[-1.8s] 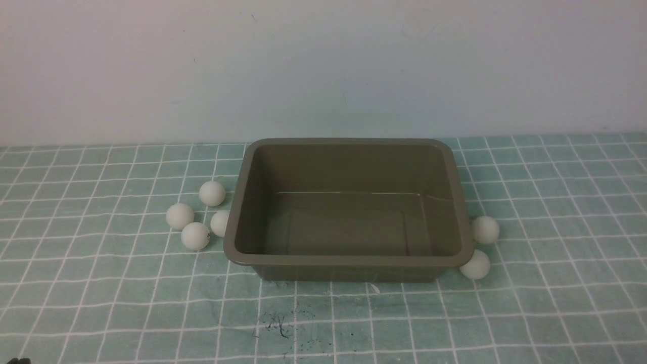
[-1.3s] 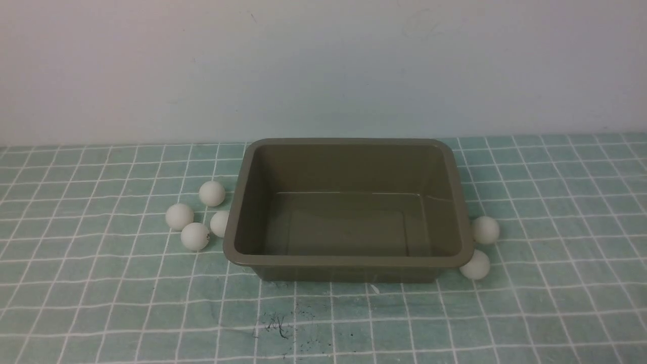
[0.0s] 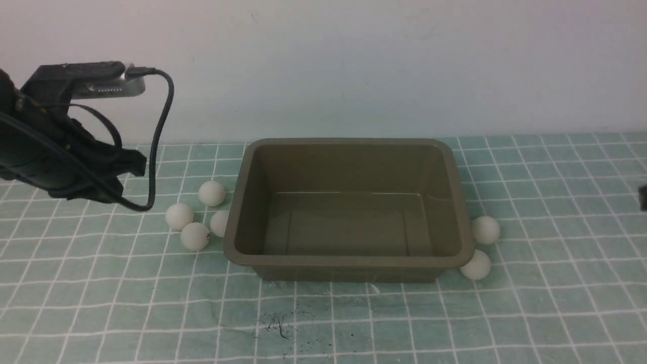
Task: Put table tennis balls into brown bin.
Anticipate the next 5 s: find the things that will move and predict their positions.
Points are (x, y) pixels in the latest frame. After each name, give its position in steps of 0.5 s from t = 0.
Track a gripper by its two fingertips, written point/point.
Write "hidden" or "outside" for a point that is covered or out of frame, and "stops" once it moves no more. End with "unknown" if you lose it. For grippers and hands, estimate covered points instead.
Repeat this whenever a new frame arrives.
white table tennis ball: (196, 237) (196, 237) (196, 237) (184, 230) (215, 229) (267, 241) (306, 246) (342, 239) (371, 233) (388, 227) (371, 214)
white table tennis ball: (180, 216) (180, 216) (180, 216) (196, 210) (199, 208) (199, 208) (199, 208) hidden hidden hidden hidden
white table tennis ball: (211, 193) (211, 193) (211, 193) (213, 191) (213, 191) (213, 191) (213, 191) (227, 177) (235, 168) hidden hidden
white table tennis ball: (485, 230) (485, 230) (485, 230) (489, 230) (454, 229) (401, 229) (363, 222) (350, 214) (342, 208) (342, 208) (333, 209)
white table tennis ball: (475, 265) (475, 265) (475, 265) (475, 265) (475, 265) (475, 265) (475, 265) (476, 266) (477, 266) hidden (416, 251)
robot's left gripper: (116, 194)/(116, 194) (147, 195)/(173, 195) (159, 219)/(195, 220) (175, 231)/(198, 231) (171, 163)/(197, 164) (256, 194)/(292, 202) (141, 190)/(141, 190) (190, 202)/(214, 206) (206, 223)/(209, 224) (223, 151)/(223, 151) (228, 169)/(252, 175)
robot's right gripper: outside (504, 202)/(514, 202) (481, 200)/(505, 201) (471, 238)/(500, 238) (486, 160)/(515, 160) (403, 184)/(445, 175) (556, 219)/(557, 219) (471, 258)/(502, 261) (468, 266)/(493, 267) (464, 180)/(490, 180) (441, 174)/(482, 167)

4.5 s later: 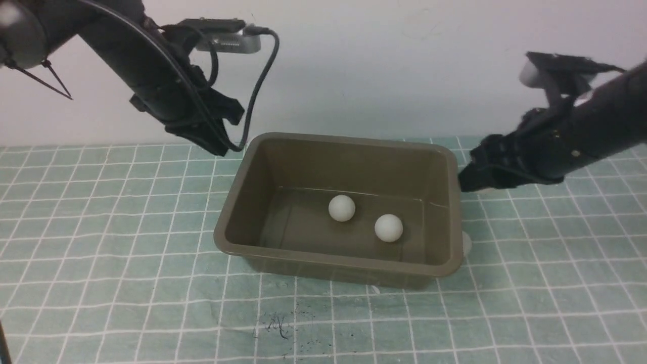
brown bin: (343, 209) (343, 209) (343, 209) (339, 209) (358, 211) (395, 214) (396, 214) (398, 214) (421, 216) stops
white table tennis ball: (388, 227) (371, 214) (366, 202) (372, 197) (383, 199) (399, 202) (396, 201) (370, 199) (369, 193) (376, 196) (388, 199)
white table tennis ball: hidden hidden hidden hidden hidden (229, 220) (229, 220) hidden (345, 234) stops
white table tennis ball: (342, 208) (333, 209) (286, 204) (269, 219) (285, 242) (346, 258) (375, 260) (365, 263) (363, 260) (364, 259) (369, 259)
white table tennis ball: hidden (416, 251) (415, 266) (406, 269) (400, 267) (412, 267) (419, 269) (431, 269) stops
white table tennis ball: (458, 245) (458, 245) (458, 245) (461, 244) (489, 216) (483, 203) (424, 235) (424, 207) (432, 205) stops
robot's left gripper: (223, 151)/(223, 151) (228, 169)/(252, 175) (199, 204)/(199, 204) (212, 209)/(212, 209) (229, 211)/(229, 211) (246, 191)/(246, 191) (212, 217)/(237, 223) (236, 196)/(257, 201) (318, 187)/(350, 200) (250, 139)/(252, 139) (253, 161)/(283, 164)
robot's right gripper: (464, 180)/(490, 180) (441, 174)/(482, 167) (520, 219)/(525, 219) (444, 237)/(476, 237) (473, 221)/(496, 223) (470, 181)/(497, 183) (506, 118)/(548, 112) outside outside outside outside

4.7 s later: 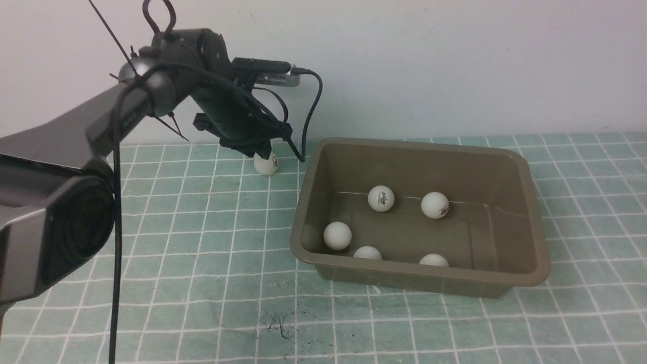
brown bin: (420, 216) (420, 216) (420, 216) (397, 206) (389, 203) stops
white table tennis ball: (380, 198) (393, 200) (394, 201) (379, 196) (367, 193) (360, 193) (352, 193) (348, 193) (358, 192) (381, 190) (387, 189)
white table tennis ball: (266, 164) (264, 165) hidden (367, 222) (391, 247) (393, 246) (388, 247) (384, 248) (380, 249) stops
white table tennis ball: hidden hidden (258, 150) (258, 150) (258, 150) (258, 150) (242, 129) (289, 153) (317, 191) (307, 214) (310, 218)
white table tennis ball: (338, 236) (342, 229) (345, 229) (323, 231) (318, 227) (317, 230) (317, 234) (316, 231) (316, 229) (318, 235) (318, 238)
white table tennis ball: (367, 260) (371, 259) (370, 259) (362, 255) (348, 254) (341, 256) (348, 254) stops
white table tennis ball: (434, 268) (436, 266) (436, 266) (427, 254) (426, 250) (423, 245) (419, 244) stops
white table tennis ball: (435, 205) (435, 205) (435, 205) (423, 194) (404, 187) (391, 188) (389, 189) (390, 189) (394, 188) (406, 186) (411, 185)
robot's left gripper: (257, 152)/(270, 153) (257, 167)/(275, 169) (323, 117)/(342, 121) (310, 167)/(342, 181) (237, 106)/(238, 106) (243, 136)/(268, 137) (239, 150)/(259, 153) (291, 103)/(312, 108) (306, 103)/(321, 106) (224, 73)/(224, 73) (138, 148)/(138, 148)

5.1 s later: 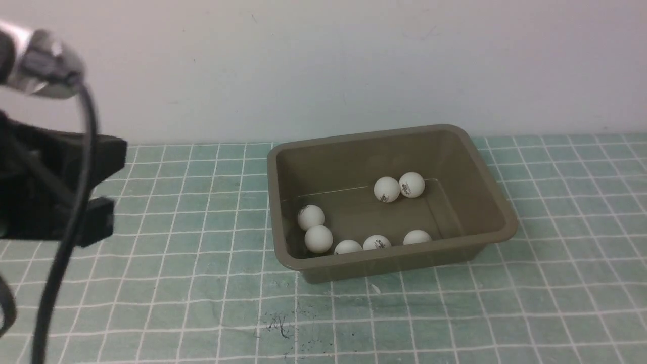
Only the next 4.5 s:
robot's left gripper: (114, 150)/(114, 150) (10, 193)/(10, 193) (11, 260)/(11, 260) outside stops

